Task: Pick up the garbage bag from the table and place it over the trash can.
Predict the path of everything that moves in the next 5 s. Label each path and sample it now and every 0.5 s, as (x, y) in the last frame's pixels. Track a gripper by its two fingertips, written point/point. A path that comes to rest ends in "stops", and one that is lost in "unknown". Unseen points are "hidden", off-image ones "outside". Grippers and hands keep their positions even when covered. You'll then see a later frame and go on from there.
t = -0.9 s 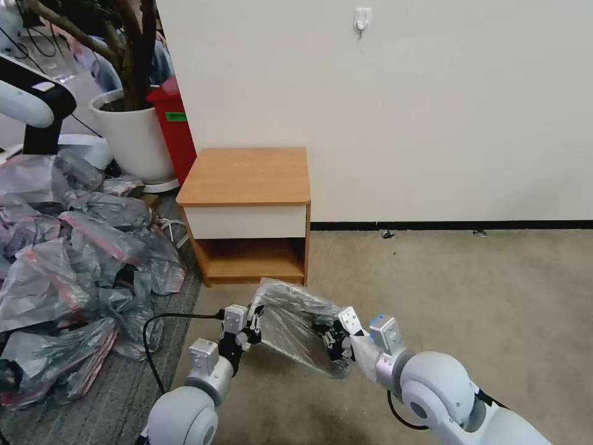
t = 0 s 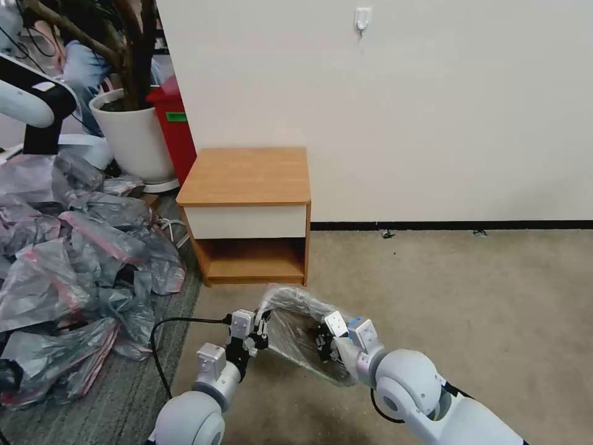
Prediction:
trash can lined with gray garbage bag: (310, 335) (320, 340) (326, 343) (329, 346) (332, 348) (334, 347) (332, 346) (326, 341) (316, 330) (309, 327) (301, 328)
robot's left gripper: (269, 305)/(271, 306) (277, 310)/(280, 311) (281, 313)/(283, 314) (284, 315)/(287, 316) (287, 317)/(290, 318) (288, 317)/(290, 318) (287, 316)/(290, 317) (280, 313)/(283, 314) (268, 311)/(270, 311) (263, 317)/(265, 316) (255, 326)/(257, 326)
robot's right gripper: (311, 330)/(311, 330) (310, 334)/(310, 335) (313, 339)/(313, 339) (314, 344)/(314, 344) (315, 342)/(315, 342) (315, 342)/(315, 342) (316, 341)/(316, 342) (317, 339)/(317, 339) (334, 314)/(334, 314) (415, 235)/(412, 235) (443, 246)/(411, 246)

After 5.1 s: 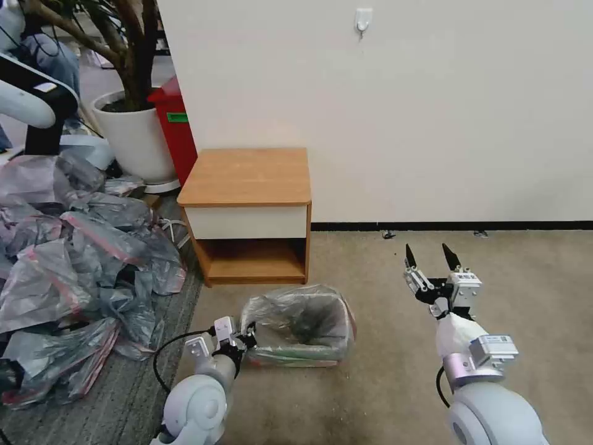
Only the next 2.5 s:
robot's left gripper: (253, 328)/(255, 327) (246, 325)/(265, 318) (238, 309)/(267, 301) (205, 282)/(246, 284) (185, 293)/(229, 295) (185, 293)/(229, 295)
robot's right gripper: (445, 247)/(408, 248) (449, 255)/(399, 255) (448, 252)/(399, 252) (443, 257)/(392, 262) (421, 290)/(376, 297) (421, 289)/(376, 295)

